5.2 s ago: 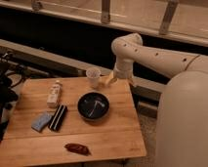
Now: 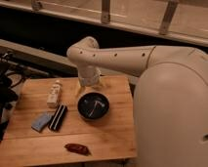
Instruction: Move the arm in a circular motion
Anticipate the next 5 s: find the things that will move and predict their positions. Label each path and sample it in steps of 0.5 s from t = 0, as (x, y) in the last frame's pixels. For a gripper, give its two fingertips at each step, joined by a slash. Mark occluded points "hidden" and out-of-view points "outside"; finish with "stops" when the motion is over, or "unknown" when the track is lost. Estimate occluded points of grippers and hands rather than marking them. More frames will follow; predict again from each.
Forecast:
robot's right gripper: (79, 98)/(104, 90) (84, 98)/(108, 90) (84, 98)/(109, 89) (87, 96)/(108, 89) (105, 99)/(113, 97) (126, 100)/(130, 100) (117, 99)/(132, 98) (99, 96)/(112, 94) (86, 92)/(112, 85) (81, 95)/(108, 87) (84, 92)/(112, 86)

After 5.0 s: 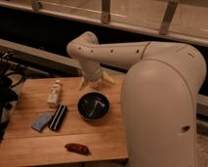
robot's right gripper: (84, 92)/(112, 86) (102, 79)/(129, 77) (120, 81)/(148, 81) (118, 85)/(146, 84) (98, 87)/(125, 83) (85, 87)/(112, 80) (75, 91)/(101, 82) (69, 99)/(97, 89) (70, 108)/(99, 97) (82, 109)/(112, 101) (87, 105)/(116, 97)

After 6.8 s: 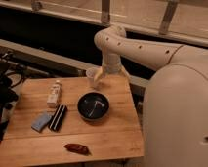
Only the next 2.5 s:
robot's right gripper: (98, 84)/(126, 81) (97, 79)/(125, 78) (82, 83)/(110, 79) (73, 92)/(102, 85) (72, 97)/(101, 90) (76, 102)/(106, 96)

